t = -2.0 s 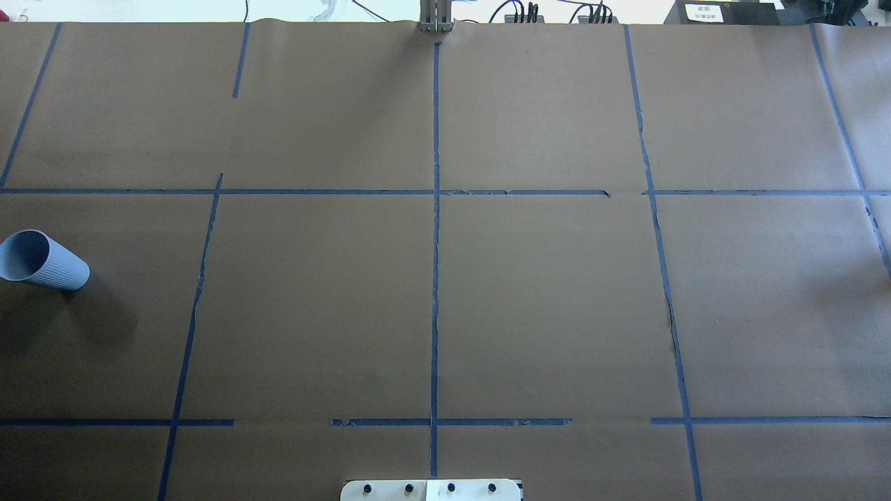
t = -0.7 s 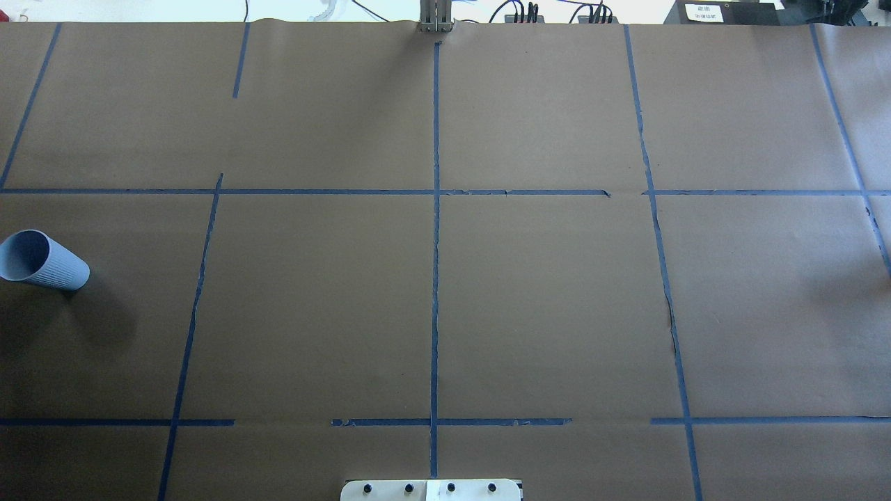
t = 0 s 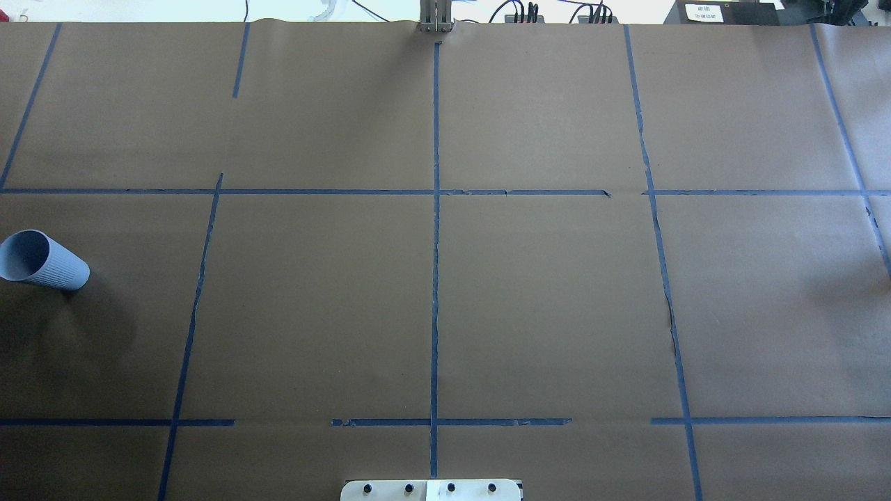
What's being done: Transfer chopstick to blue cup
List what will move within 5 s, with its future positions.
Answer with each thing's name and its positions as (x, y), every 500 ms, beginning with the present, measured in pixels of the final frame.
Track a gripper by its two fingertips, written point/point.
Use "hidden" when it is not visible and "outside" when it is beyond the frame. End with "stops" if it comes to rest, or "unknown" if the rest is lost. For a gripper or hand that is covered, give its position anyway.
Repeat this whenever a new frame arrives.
blue ribbed cup: (43, 262) (43, 262) (123, 242) (213, 220) (327, 220) (415, 255) (437, 279) (439, 280) (434, 274) stops
robot's left gripper: outside outside/(13, 262) (16, 269)/(26, 270) (119, 227)/(121, 227) (319, 236)/(321, 235) (396, 260)/(399, 259) (413, 288)/(416, 287) (412, 291)/(422, 290) (397, 278)/(434, 272) (376, 270)/(432, 257) (374, 271)/(430, 256)

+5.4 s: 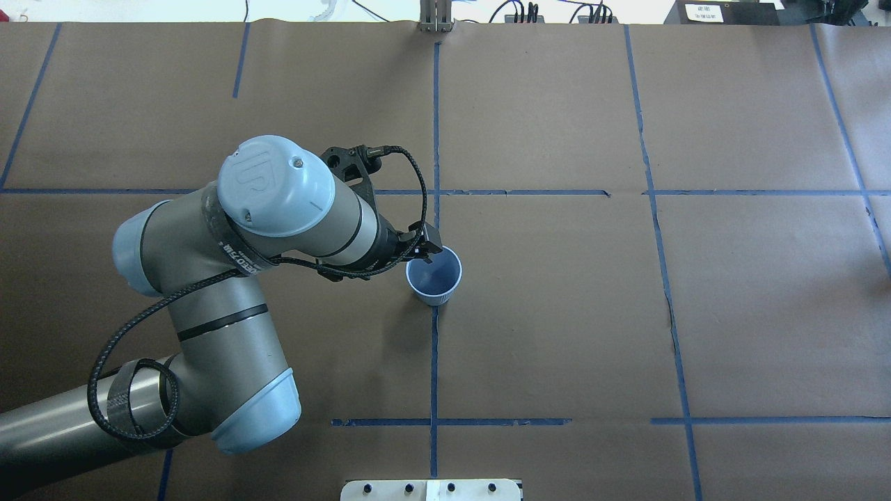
pink chopstick: hidden hidden hidden hidden hidden hidden hidden (829, 165) (597, 201) (517, 233) (465, 261)
robot's left gripper: (370, 273)/(427, 257) (372, 272)/(429, 256) (369, 270)/(426, 254) (371, 269)/(428, 252) (373, 269)/(430, 251) (371, 271)/(427, 254) (363, 269)/(417, 252) (344, 221)/(398, 200) (325, 183)/(378, 159) (323, 178)/(376, 152) (307, 178)/(360, 152)
robot's right gripper: outside outside outside outside outside outside outside (888, 182)/outside (580, 219)/(585, 221) (496, 244)/(502, 246) (471, 268)/(477, 269)

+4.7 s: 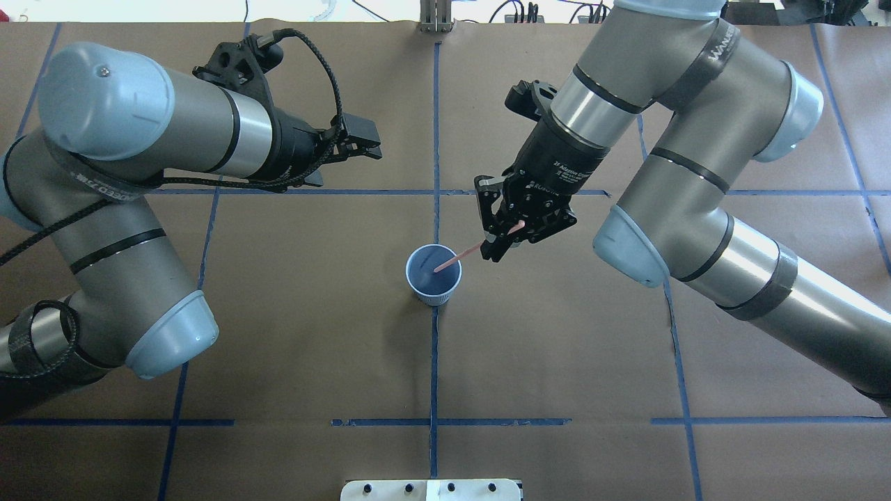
pink chopstick: (479, 248) (457, 267) (459, 257) stops
robot's left gripper: (323, 178)/(376, 152) (278, 174)/(331, 150) (157, 151)/(211, 142) (21, 151)/(72, 155) outside outside outside outside outside outside outside
robot's right gripper: (485, 255)/(491, 257) (459, 277)/(470, 278) (566, 194)/(615, 212) (796, 172)/(846, 177) outside outside outside outside stops

